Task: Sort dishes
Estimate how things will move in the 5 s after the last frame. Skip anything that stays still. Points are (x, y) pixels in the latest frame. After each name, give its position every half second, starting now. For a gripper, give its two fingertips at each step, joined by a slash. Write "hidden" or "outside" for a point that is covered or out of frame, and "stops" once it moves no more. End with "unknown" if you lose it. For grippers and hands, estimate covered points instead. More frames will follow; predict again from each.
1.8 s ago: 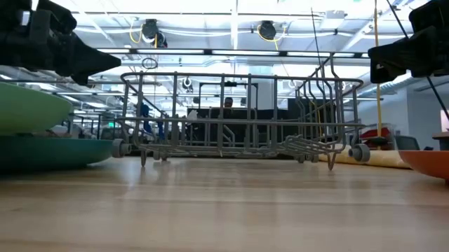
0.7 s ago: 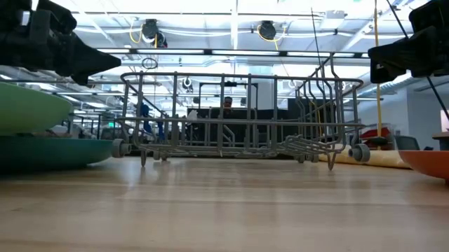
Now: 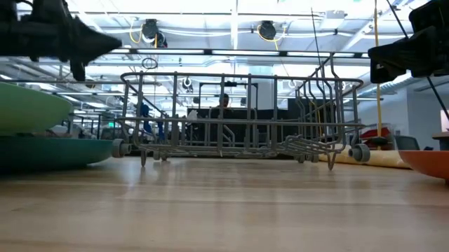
light green plate: (25, 109) (25, 109) (25, 109) (25, 108) (24, 108) (25, 109) (33, 100) (49, 74) (63, 43) (150, 11) (205, 25)
robot's left gripper: (122, 44)/(122, 43) (115, 11)/(113, 9) (97, 52)/(84, 40) (71, 98)/(51, 90) (57, 127)/(33, 123) (50, 137)/(25, 133) (34, 141)/(32, 140) (68, 93)/(67, 93) (107, 23)/(107, 23) outside outside
robot's right gripper: (369, 52)/(369, 52) (369, 52)/(369, 52) (369, 52)/(369, 52) (368, 23)/(368, 23) (369, 17)/(369, 17) (365, 20)/(365, 20) (365, 20)/(365, 20) (365, 20)/(365, 20) (365, 19)/(365, 19) outside outside

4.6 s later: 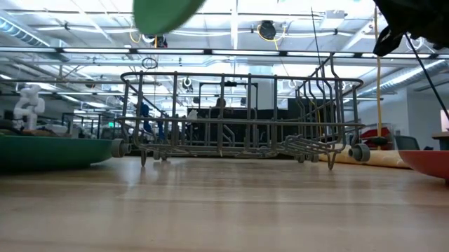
light green plate: (171, 6) (214, 29) (217, 31) (215, 36) (206, 42) (191, 48) (191, 54) (193, 58) (192, 67) stops
robot's left gripper: outside outside (218, 4)/(217, 4) (212, 9)/(212, 9) (207, 30)/(206, 30) (196, 35)/(195, 35) (201, 43)/(201, 44) (206, 44)/(205, 44) (208, 59)/(208, 59) (208, 49)/(207, 49) (200, 51)/(200, 51)

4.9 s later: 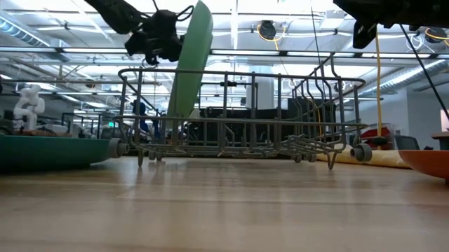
light green plate: (189, 69) (192, 56) (196, 52) (196, 42) (194, 37) (196, 52) (204, 56) (203, 59) (202, 63) stops
robot's left gripper: (200, 52)/(200, 52) (197, 26)/(196, 26) (197, 4)/(196, 5) outside outside (193, 18)/(193, 18) (201, 30)/(201, 30) (204, 40)/(204, 41) (205, 37)/(205, 37) (206, 44)/(206, 44) (207, 45)/(206, 45)

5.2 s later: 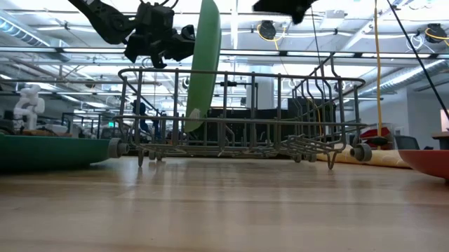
light green plate: (203, 64) (205, 64) (209, 68) (210, 73) (209, 78) (210, 81) stops
grey wire dish rack: (240, 115) (241, 115) (248, 115) (253, 115) (257, 115) stops
robot's left gripper: (207, 45)/(207, 46) (209, 44)/(209, 45) (211, 44)/(211, 45) (210, 51)/(209, 51) (209, 56)/(208, 56) (209, 62)/(208, 63) (210, 65)/(209, 65) (213, 63)/(207, 66) (203, 58)/(195, 58) (182, 39)/(179, 37) (155, 36)/(153, 23)
robot's right gripper: (250, 12)/(250, 12) (221, 51)/(221, 51) (220, 50)/(220, 50) (221, 49)/(221, 49) (219, 19)/(220, 19) (212, 5)/(212, 5) (206, 18)/(206, 18) (207, 19)/(207, 19) (206, 16)/(206, 16) outside outside

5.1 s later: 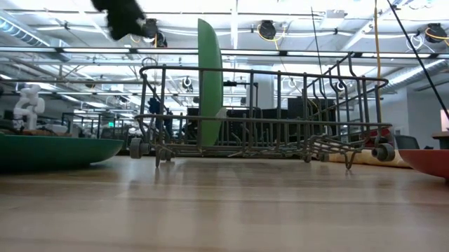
dark teal plate: (42, 152) (42, 152) (43, 152) (45, 152) (49, 151) (55, 126) (85, 62) (124, 37) (150, 43) (169, 51) (172, 65)
robot's left gripper: (149, 38)/(146, 21) (78, 92)/(77, 80) (62, 121)/(63, 114) (44, 150)/(43, 151) (45, 165)/(41, 171) (30, 117)/(30, 117) (85, 14)/(85, 13) outside outside outside (167, 11)/(167, 10)

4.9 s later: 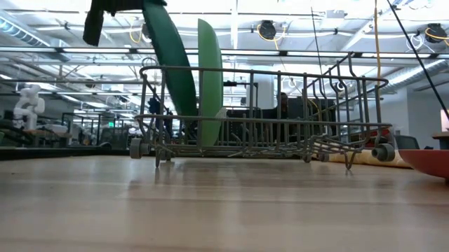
light green plate: (210, 84) (208, 86) (208, 86) (208, 87) (217, 88) (218, 90) (217, 90) (221, 90) (226, 89) stops
dark teal plate: (172, 64) (174, 72) (177, 66) (181, 74) (187, 75) (188, 78) (187, 82) (190, 77) (196, 73) (199, 79) (196, 87)
grey wire dish rack: (261, 115) (258, 115) (257, 115) (257, 116) (268, 117) (269, 117) (267, 118) (273, 118) (281, 118) stops
robot's left gripper: (166, 6)/(167, 5) (170, 21)/(171, 20) (173, 4)/(173, 3) (180, 18)/(180, 18) (191, 32)/(191, 31) (194, 15)/(194, 14) (188, 46)/(189, 45) (192, 32)/(193, 32) (195, 18)/(195, 18) (198, 34)/(198, 33) (196, 47)/(196, 45)

